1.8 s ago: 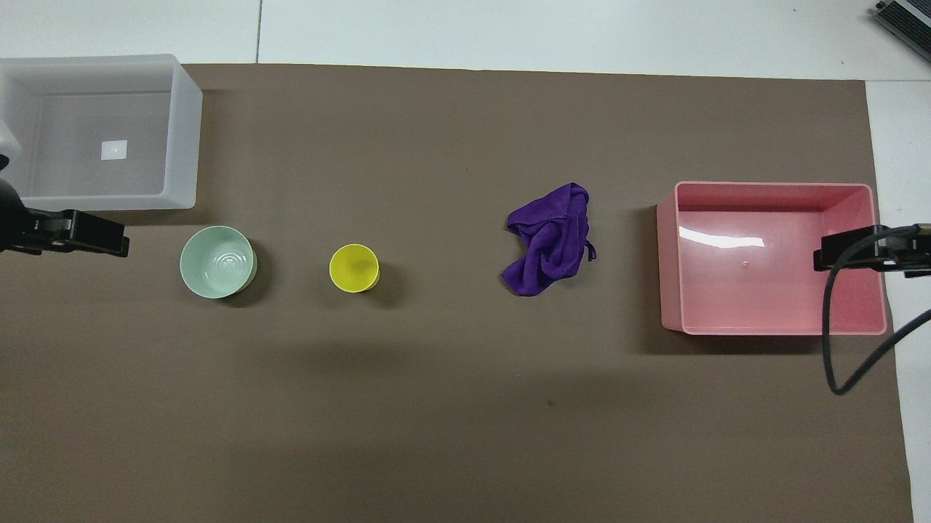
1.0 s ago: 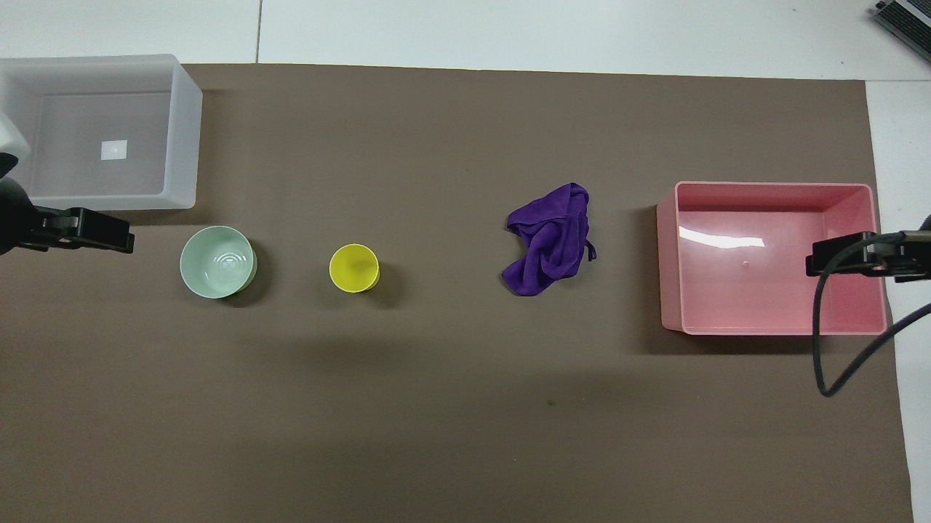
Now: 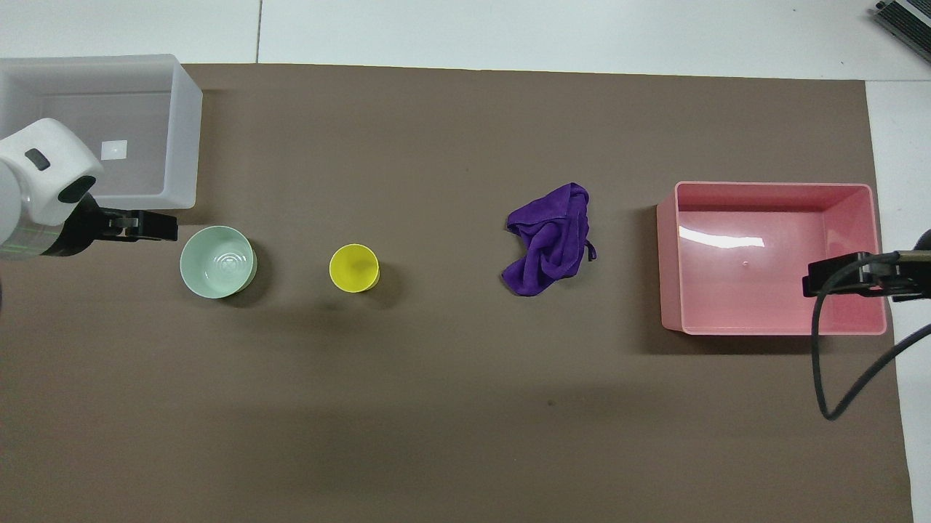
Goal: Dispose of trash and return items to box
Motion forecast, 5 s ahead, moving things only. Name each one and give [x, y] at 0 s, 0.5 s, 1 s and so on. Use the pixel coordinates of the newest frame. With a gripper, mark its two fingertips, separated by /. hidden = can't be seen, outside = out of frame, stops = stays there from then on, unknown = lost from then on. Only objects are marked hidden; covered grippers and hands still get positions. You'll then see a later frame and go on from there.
pale green bowl: [218, 261] [218, 261] [218, 261] [218, 261] [218, 261] [210, 256] [183, 227] [128, 170] [88, 122] [93, 109] [108, 119]
purple cloth: [548, 240] [548, 240] [548, 240] [548, 240] [549, 240] [554, 243] [590, 240] [655, 236] [742, 233] [767, 241] [760, 254]
robot's left gripper: [167, 231]/[98, 230] [198, 227]/[137, 227] [205, 241]/[150, 242] [211, 253]/[159, 255] [210, 262]/[172, 263] [187, 257]/[185, 257] [146, 229]/[144, 229] [87, 170]/[86, 171] [45, 123]/[43, 123] [57, 105]/[56, 105] [72, 122]/[70, 122]
robot's right gripper: [894, 292]/[810, 287] [836, 265]/[757, 263] [676, 218]/[613, 219] [604, 211]/[550, 214] [586, 225]/[540, 228] [565, 237]/[549, 237] [595, 229]/[586, 229] [679, 224]/[668, 222] [768, 219]/[757, 218] [789, 231]/[778, 230] [774, 244]/[765, 243]

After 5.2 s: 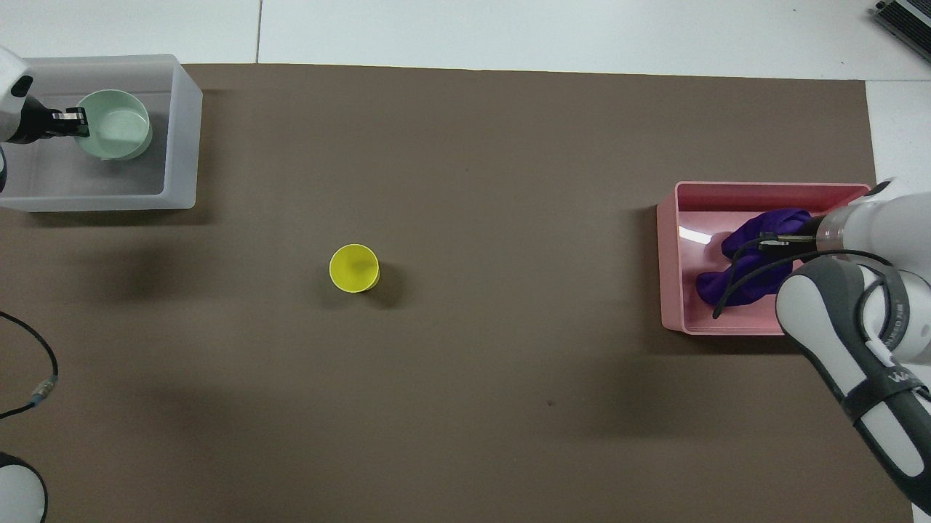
yellow cup: [355, 269] [355, 269] [355, 269] [355, 269] [355, 269] [355, 269] [355, 269] [345, 261] [276, 216] [160, 158] [83, 119]
purple cloth: [754, 259] [731, 260] stops
robot's left gripper: [80, 129]/[79, 129] [81, 130]/[72, 132] [78, 109]/[23, 116] [128, 142]/[66, 143] [255, 197]/[196, 194] [338, 245]/[284, 238] [348, 267]/[311, 262] [337, 265]/[335, 265] [259, 217]/[257, 217] [128, 155]/[126, 155] [41, 116]/[40, 116]
robot's right gripper: [770, 248]/[761, 247] [788, 240]/[737, 235] [811, 226]/[745, 216] [899, 242]/[819, 228] outside/[847, 246] [918, 264]/[834, 254] [917, 266]/[833, 255] [916, 269]/[833, 259] [917, 273]/[834, 262] stops

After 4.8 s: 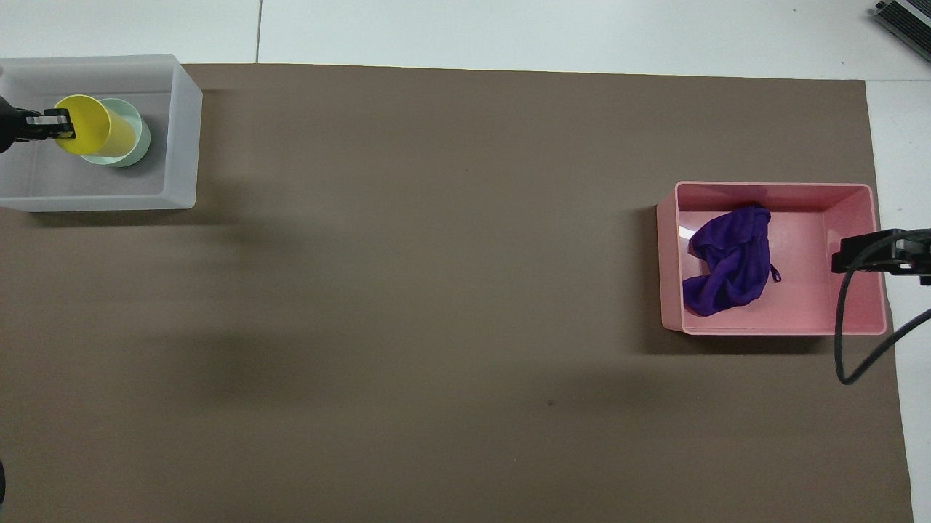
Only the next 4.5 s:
yellow cup: [95, 126] [66, 108] [90, 120] [96, 125] stops
robot's left gripper: [64, 128]/[62, 129] [35, 109]/[33, 109] [63, 121]/[62, 121] [80, 130]/[73, 131] [95, 111]/[43, 115] [108, 116]/[42, 112] [115, 144]/[39, 131] [87, 202]/[5, 187] [70, 232]/outside [68, 237]/outside

